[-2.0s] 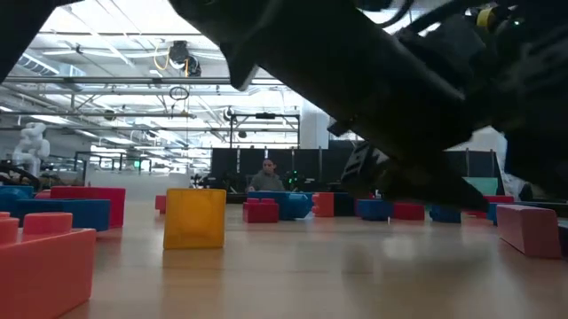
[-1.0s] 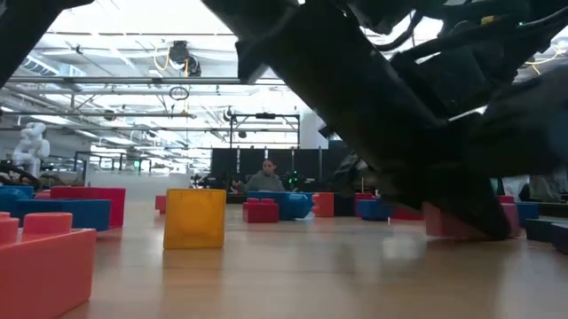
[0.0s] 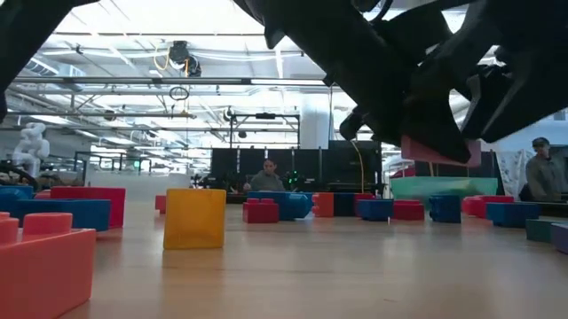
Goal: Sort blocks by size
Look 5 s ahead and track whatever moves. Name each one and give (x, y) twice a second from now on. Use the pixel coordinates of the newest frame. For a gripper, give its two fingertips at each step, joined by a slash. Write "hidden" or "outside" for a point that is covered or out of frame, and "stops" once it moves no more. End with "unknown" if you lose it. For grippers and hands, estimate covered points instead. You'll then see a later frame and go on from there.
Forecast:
pink rectangular block: (441, 150) (451, 144) (451, 148) (451, 148) (454, 134) (429, 149) (431, 175) hidden hidden hidden hidden
robot's left gripper: (455, 158)/(464, 156) (470, 150)/(478, 148) (458, 154)/(482, 151) (399, 142)/(422, 141) (426, 125)/(457, 117) (459, 96)/(501, 78) (462, 92)/(506, 72) (458, 97)/(501, 78) (445, 136)/(489, 126) (455, 187)/(509, 181) (483, 213)/(558, 207)
robot's right gripper: (482, 141)/(462, 143) (477, 148)/(458, 148) (471, 150)/(467, 150) (459, 148)/(459, 148) (465, 132)/(468, 132) (429, 149)/(432, 149) (431, 178)/(434, 178) (420, 173)/(432, 173) (407, 146)/(415, 148) (384, 112)/(391, 116) (392, 94)/(397, 101)

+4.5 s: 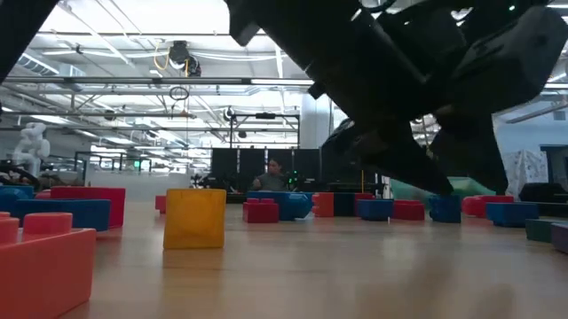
long dark green block: (548, 230) (548, 230) (548, 230) (548, 230) (549, 230) (549, 229) (543, 229) (545, 229) (545, 229) (543, 229) (506, 212)
robot's left gripper: (455, 187)/(509, 181) (483, 213)/(558, 207) (553, 201)/outside (566, 191)/outside (566, 216)/(566, 239) (550, 214)/(549, 233) outside outside outside (555, 255)/(559, 261) (470, 200)/(474, 204)
robot's right gripper: (384, 112)/(391, 116) (392, 94)/(397, 101) (395, 92)/(400, 98) (410, 61)/(411, 71) (421, 31)/(419, 43) (419, 30)/(418, 42) (419, 29)/(417, 41) (415, 18)/(414, 31) (415, 16)/(413, 29) (413, 10)/(411, 24) (436, 54)/(436, 65)

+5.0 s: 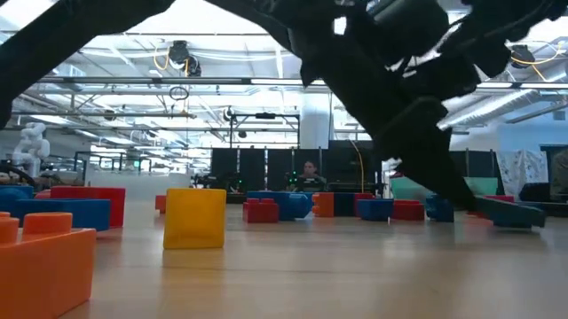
long dark green block: (506, 212) (524, 135) (491, 130) (486, 126) (480, 122) (457, 128) (428, 137) (430, 156) (437, 176) (438, 183) hidden
robot's left gripper: (470, 200)/(474, 204) (480, 128)/(486, 134) (461, 117)/(466, 126) (477, 100)/(482, 110) (471, 98)/(478, 112) (422, 89)/(430, 86) (377, 118)/(375, 112) (346, 130)/(347, 120) (376, 136)/(388, 118) (390, 116)/(406, 91) (429, 131)/(461, 104)
robot's right gripper: (436, 54)/(436, 65) (480, 86)/(477, 99) (490, 100)/(482, 115) (507, 117)/(495, 130) (498, 121)/(494, 126) (439, 125)/(439, 127) (417, 140)/(420, 141) (422, 155)/(425, 155) (425, 177)/(428, 177) (423, 181)/(431, 181) (407, 158)/(420, 160)

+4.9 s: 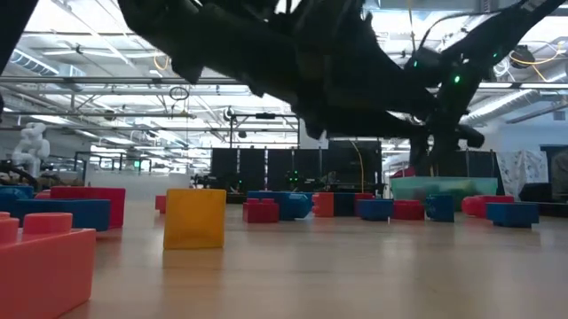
flat purple block: hidden hidden hidden hidden hidden (558, 255) (546, 250) (483, 174) (431, 113) (422, 111) (422, 119)
robot's left gripper: (414, 130)/(441, 105) (524, 156)/outside (515, 135)/outside (510, 114)/outside outside (554, 248)/outside outside (469, 154)/(499, 156) (414, 96)/(428, 96) (414, 107)/(425, 107) (411, 115)/(422, 115)
robot's right gripper: (412, 167)/(425, 169) (399, 137)/(411, 141) (407, 135)/(419, 139) (409, 125)/(421, 132) (417, 118)/(428, 128) (422, 117)/(432, 126) (424, 118)/(434, 127) (460, 127)/(457, 133) (460, 85)/(441, 91) (432, 114)/(414, 110) (427, 127)/(421, 127)

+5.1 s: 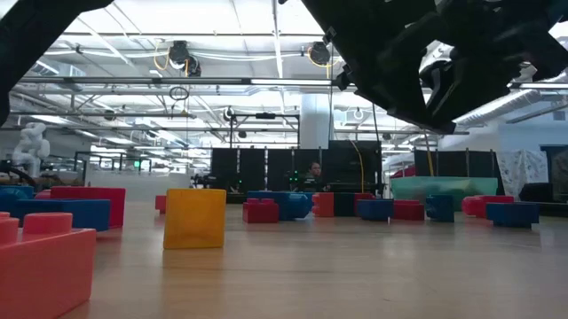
flat purple block: (422, 121) (408, 133) (416, 152) (441, 181) hidden hidden hidden hidden hidden hidden hidden
robot's left gripper: (411, 115)/(423, 115) (352, 75)/(370, 70) (279, 91)/(290, 86) (260, 130)/(262, 128) (255, 138)/(257, 137) (274, 121)/(273, 113) (277, 116)/(274, 111) (276, 124)/(273, 119) (284, 157)/(282, 156) (289, 153)/(288, 153) (290, 152)/(288, 152)
robot's right gripper: (428, 128)/(422, 128) (412, 138)/(413, 137) (414, 153)/(418, 153) (435, 182)/(442, 181) (431, 173)/(443, 172) (430, 156)/(434, 159) (429, 158)/(430, 162) (479, 161)/(473, 161) (499, 180)/(488, 180) (506, 202)/(495, 196) (504, 218)/(496, 214)

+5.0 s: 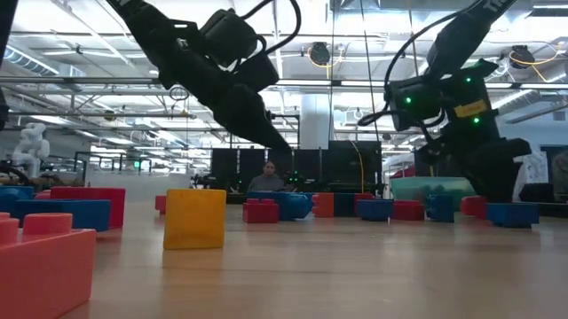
red block with large stud: (485, 206) (429, 171) (373, 136) (346, 123) (343, 123) (341, 119) (338, 102) (356, 153) (440, 222) (497, 249) (497, 249)
robot's left gripper: (290, 152)/(288, 152) (305, 133)/(302, 136) (323, 101)/(310, 123) (338, 105)/(322, 128) (345, 106)/(333, 124) (337, 117)/(329, 128) (312, 95)/(308, 100) (263, 115)/(263, 115) (258, 137)/(254, 135) (270, 122)/(264, 119) (241, 135)/(233, 132)
robot's right gripper: (504, 218)/(496, 214) (420, 179)/(419, 181) (365, 141)/(363, 148) (342, 131)/(339, 140) (338, 127)/(335, 136) (334, 122)/(331, 134) (328, 84)/(327, 99) (354, 98)/(354, 110) (360, 162)/(358, 170) (422, 134)/(397, 152) (399, 137)/(388, 154)

